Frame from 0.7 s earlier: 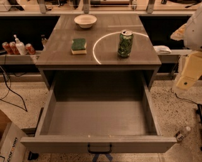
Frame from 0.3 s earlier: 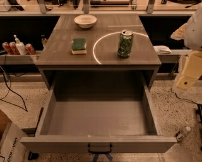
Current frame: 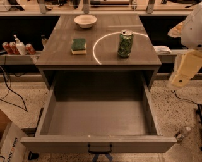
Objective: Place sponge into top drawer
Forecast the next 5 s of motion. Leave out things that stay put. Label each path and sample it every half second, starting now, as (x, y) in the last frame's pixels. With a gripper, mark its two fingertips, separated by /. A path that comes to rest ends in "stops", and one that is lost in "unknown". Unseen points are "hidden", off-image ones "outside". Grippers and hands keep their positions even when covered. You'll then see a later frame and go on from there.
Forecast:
robot gripper with yellow fingers: (171, 88)/(169, 34) (157, 80)/(157, 29) (143, 72)/(143, 26) (132, 67)/(134, 24) (128, 67)/(132, 25) (114, 65)/(118, 27) (99, 63)/(105, 29) (89, 61)/(96, 30) (85, 61)/(95, 31) (80, 59)/(93, 32) (76, 57)/(91, 33)

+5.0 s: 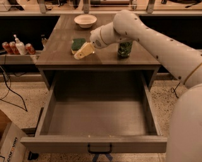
green and yellow sponge: (79, 46) (79, 46) (78, 47) (77, 47) (77, 49) (79, 51) (81, 54) (83, 74) (86, 94) (88, 108) (92, 112)
robot gripper with yellow fingers: (76, 57)/(91, 33) (71, 56)/(87, 33) (68, 52)/(81, 35) (68, 51)/(78, 37) (70, 53)/(78, 38) (73, 57)/(80, 39) (76, 61)/(81, 40) (79, 81)/(83, 61) (82, 100)/(85, 82) (85, 114)/(88, 97) (85, 117)/(92, 101)

